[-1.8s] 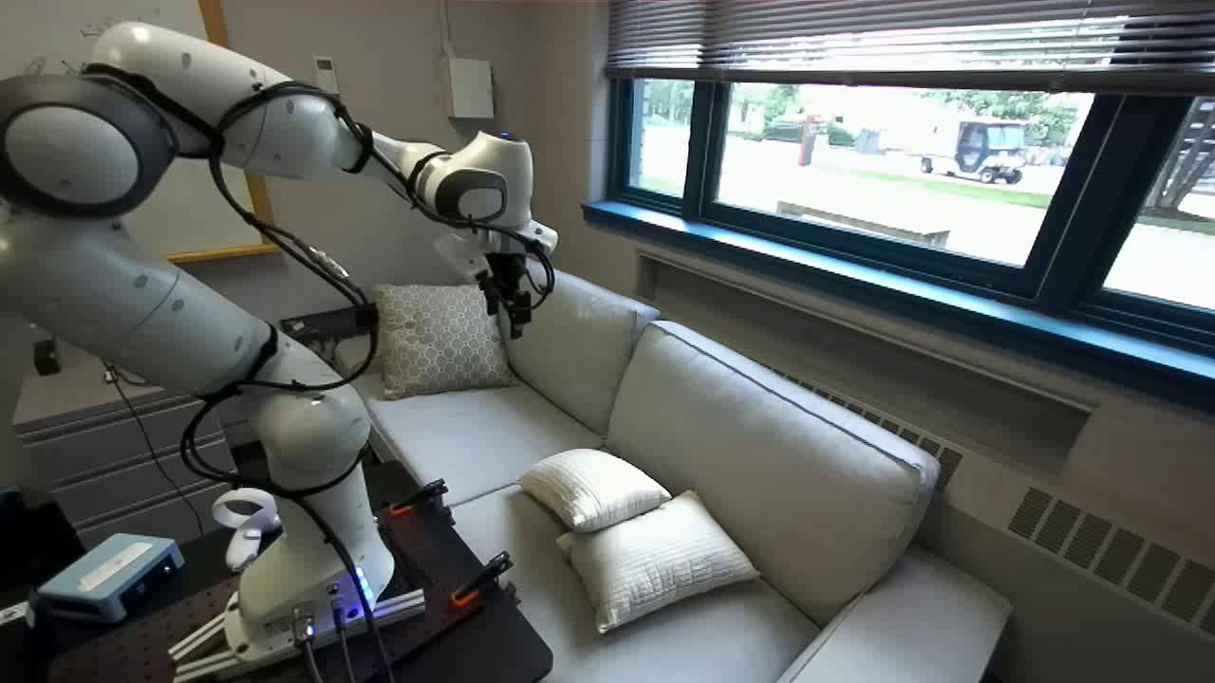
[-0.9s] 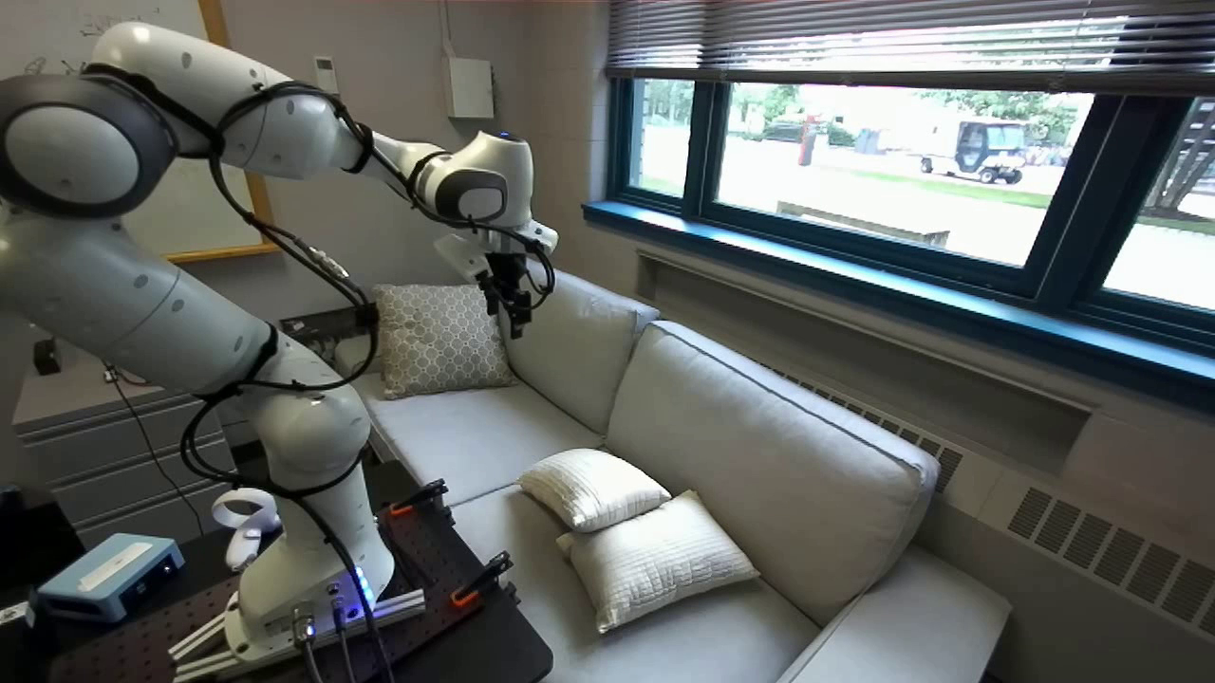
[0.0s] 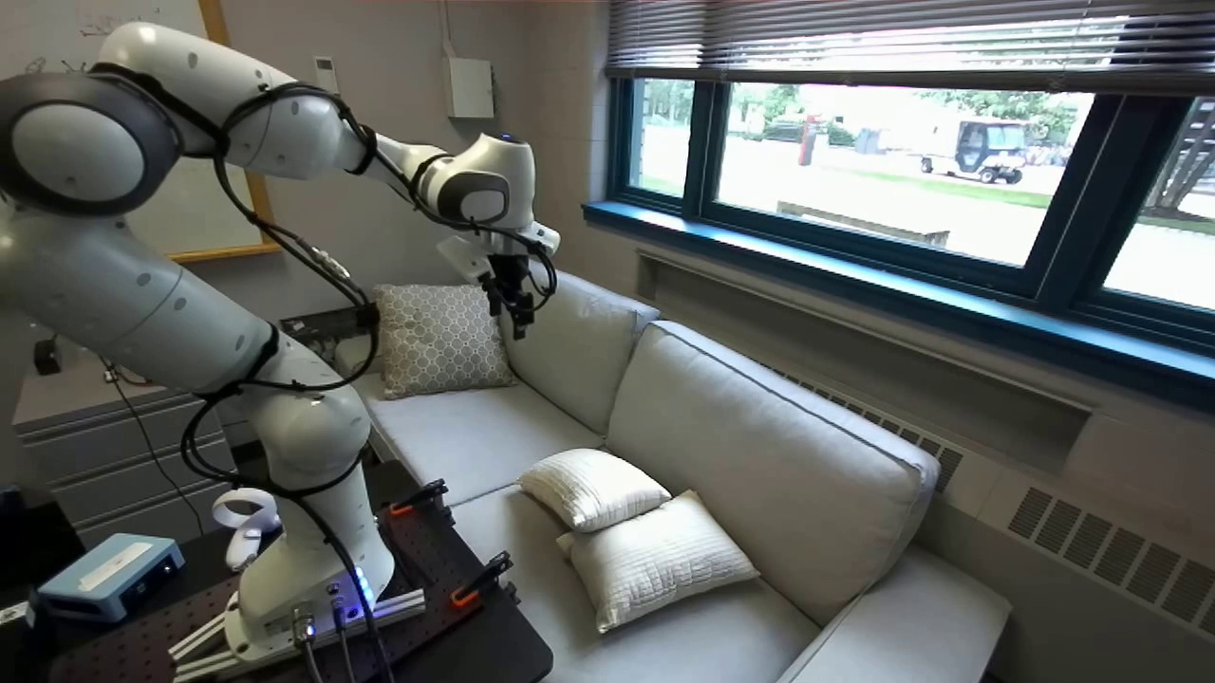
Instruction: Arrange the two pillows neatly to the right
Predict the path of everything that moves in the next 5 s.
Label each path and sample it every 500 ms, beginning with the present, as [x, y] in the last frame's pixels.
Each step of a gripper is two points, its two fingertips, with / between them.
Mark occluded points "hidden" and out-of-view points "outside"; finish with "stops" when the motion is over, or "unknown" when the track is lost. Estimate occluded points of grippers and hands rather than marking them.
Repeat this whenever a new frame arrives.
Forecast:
gripper: [520, 337]/[499, 316] [567, 352]/[547, 330] [619, 390]/[601, 367] [633, 405]/[616, 381] [637, 417]/[620, 394] [655, 462]/[639, 437] [668, 504]/[655, 471] [667, 502]/[655, 469] [656, 510]/[647, 475] [642, 536]/[647, 499] [645, 543]/[655, 507]

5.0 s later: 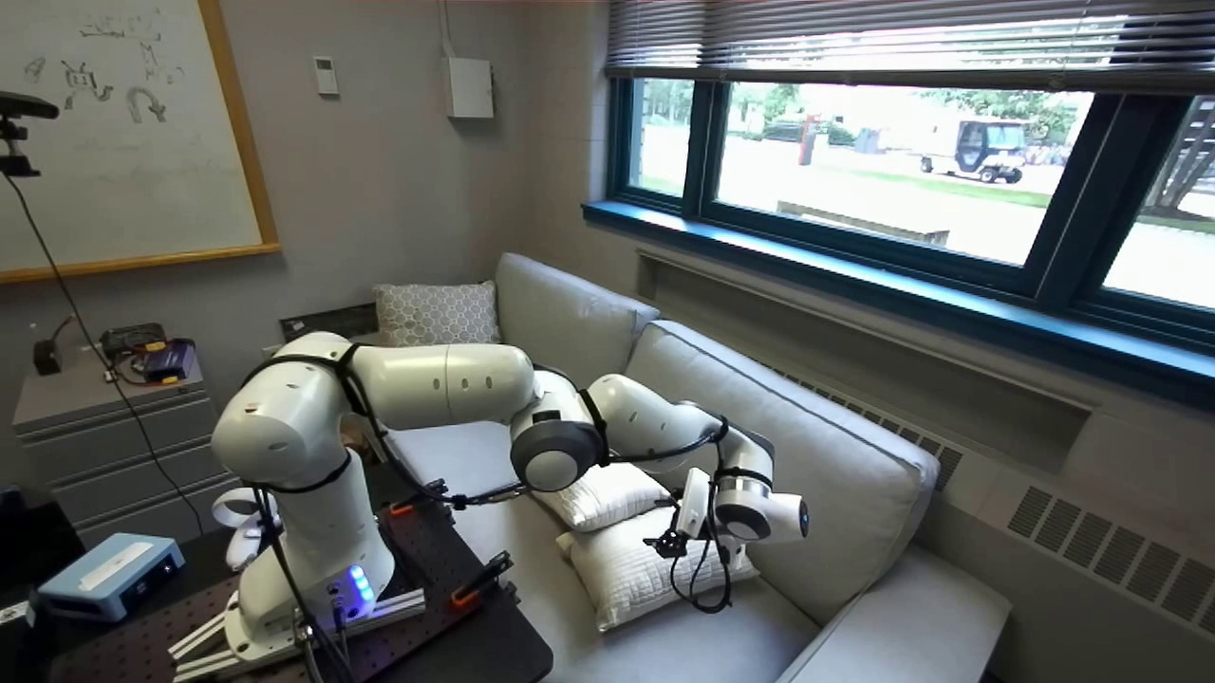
white ribbed pillow: [655, 558] [655, 559] [655, 560] [656, 560] [657, 560] [670, 552] [683, 544] [675, 576] [676, 586] stops
gripper: [645, 543]/[655, 507] [666, 568]/[671, 532] [662, 573]/[659, 540] [665, 573]/[662, 548] [666, 562]/[666, 555] [672, 550]/[671, 547] [713, 524]/[712, 522] [740, 496]/[739, 493] [743, 520]/[743, 517] [737, 530]/[734, 510] [687, 533]/[678, 501]

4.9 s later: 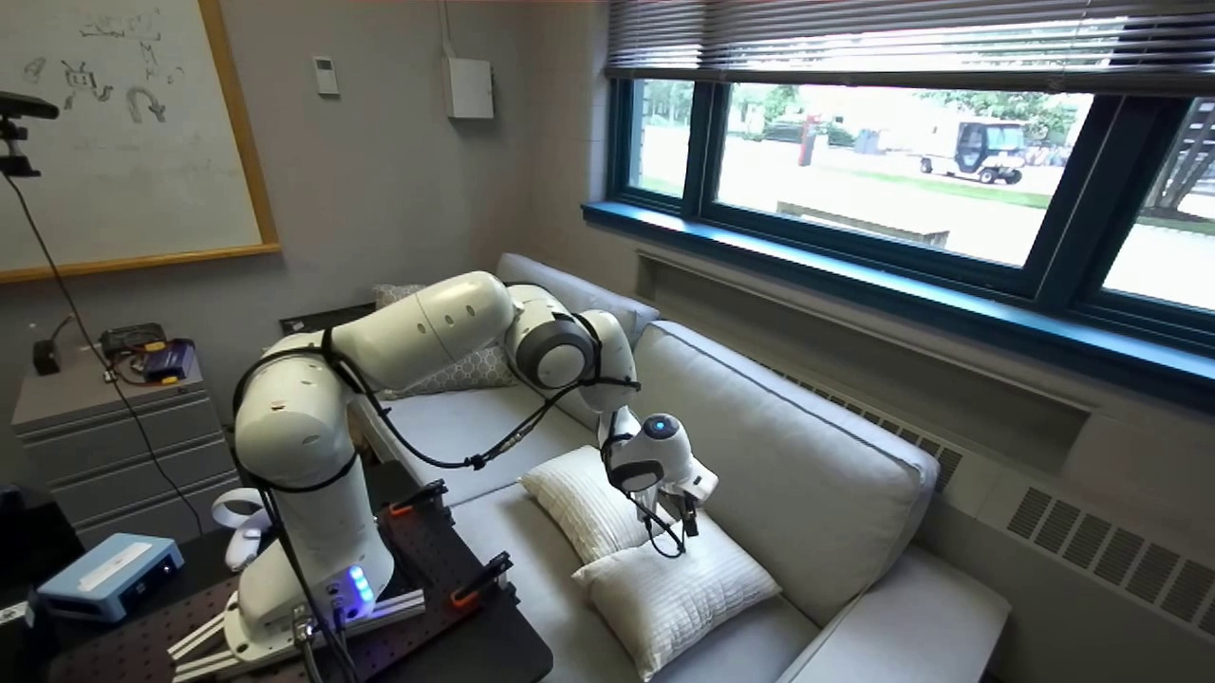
white ribbed pillow: [676, 588] [676, 588] [676, 588] [678, 589] [681, 591] [684, 592] [696, 592] [707, 583] [716, 564] [725, 546] [724, 541]
gripper: [695, 533]/[688, 501] [659, 536]/[646, 507] [661, 538]/[649, 509] [675, 532]/[661, 504] [671, 566]/[662, 536] [686, 572]/[681, 554] [698, 559]/[698, 557] [751, 566]/[751, 566] [809, 576]/[809, 576] [762, 522]/[763, 522] [724, 484]/[724, 483]

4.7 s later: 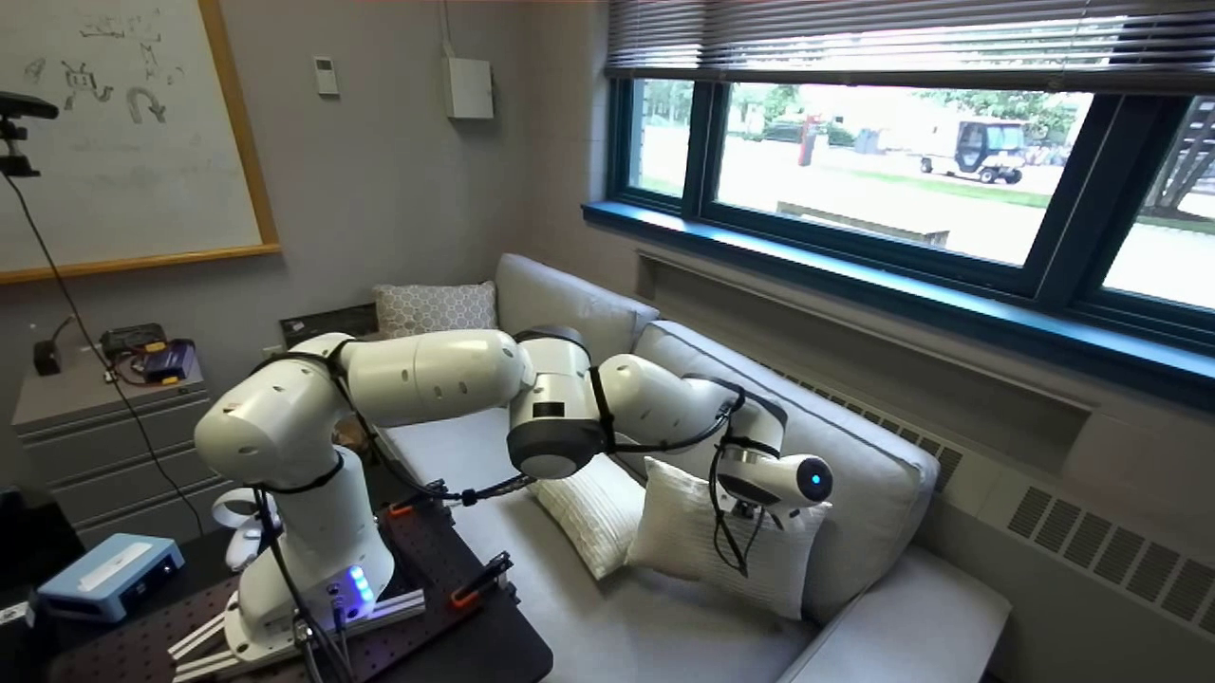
white ribbed pillow: [729, 537] [720, 545] [710, 554] [704, 560] stops
gripper: [738, 493]/[738, 492] [722, 488]/[722, 486] [738, 502]/[738, 501] [738, 496]/[748, 487] [726, 501]/[752, 478] [703, 488]/[719, 458] [704, 479]/[706, 445] [713, 448]/[704, 415] [749, 489]/[736, 455] [730, 538]/[726, 505] [672, 581]/[681, 549]

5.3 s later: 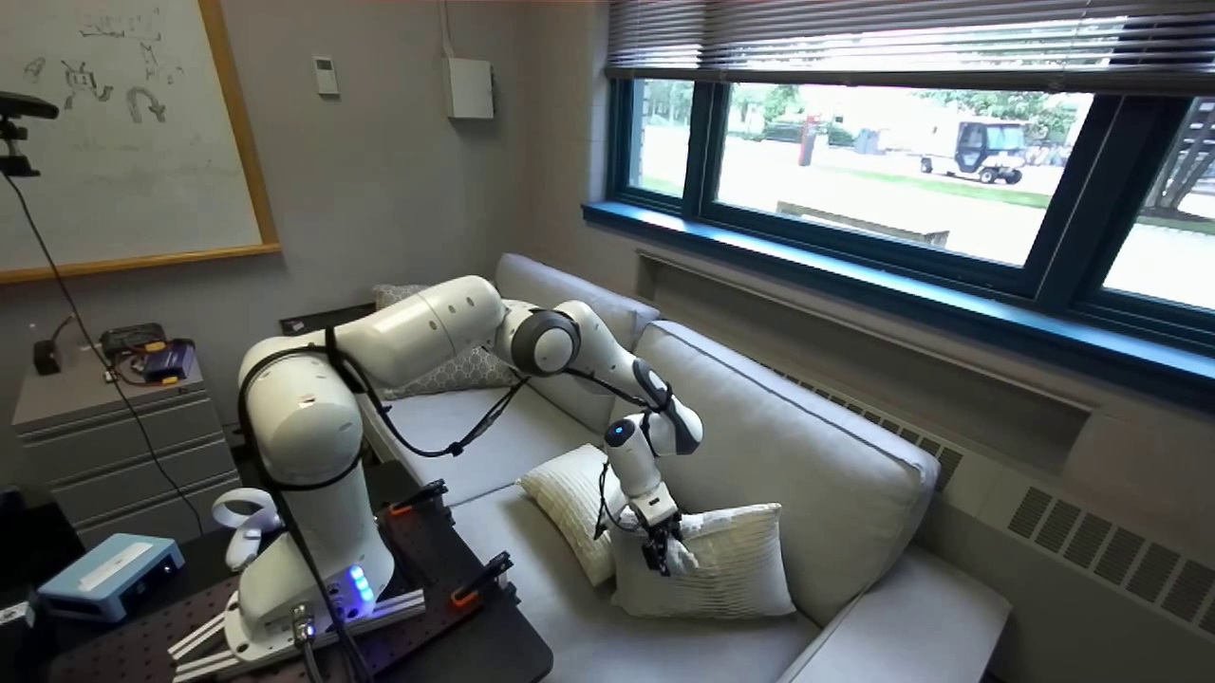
white ribbed pillow: [701, 565] [706, 562] [706, 562] [706, 562] [706, 562] [725, 576] [742, 599] [751, 607] [764, 613] [779, 620] [775, 620]
gripper: [669, 573]/[679, 542] [674, 539]/[684, 509] [657, 527]/[668, 497] [646, 528]/[655, 502] [657, 528]/[660, 519] [694, 544]/[696, 541] [728, 606]/[730, 602] [731, 614]/[733, 611] [761, 625]/[763, 622] [803, 661]/[804, 657] [780, 648]/[782, 645]

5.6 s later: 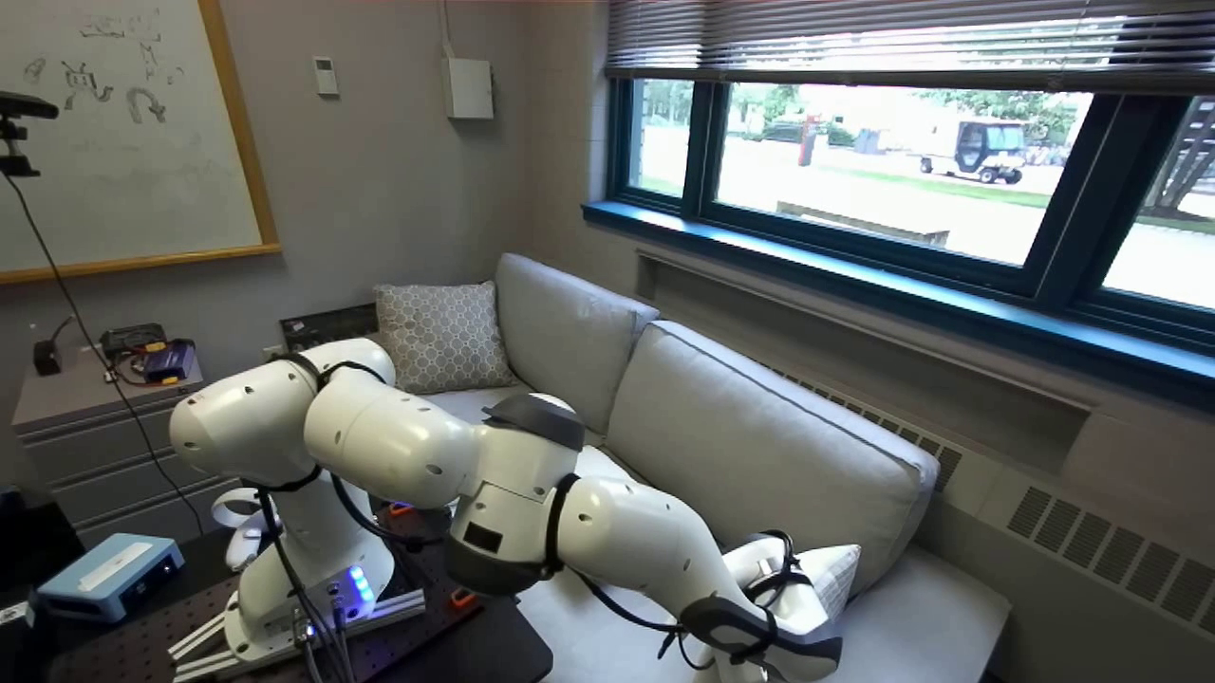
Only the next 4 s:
gripper: [768, 656]/[770, 652] [771, 658]/[773, 653] [792, 673]/[810, 641] [821, 664]/[846, 616] [812, 557]/[837, 516] [742, 458]/[768, 426] [668, 435]/[689, 405] [696, 500]/[708, 465] [709, 519]/[716, 483]

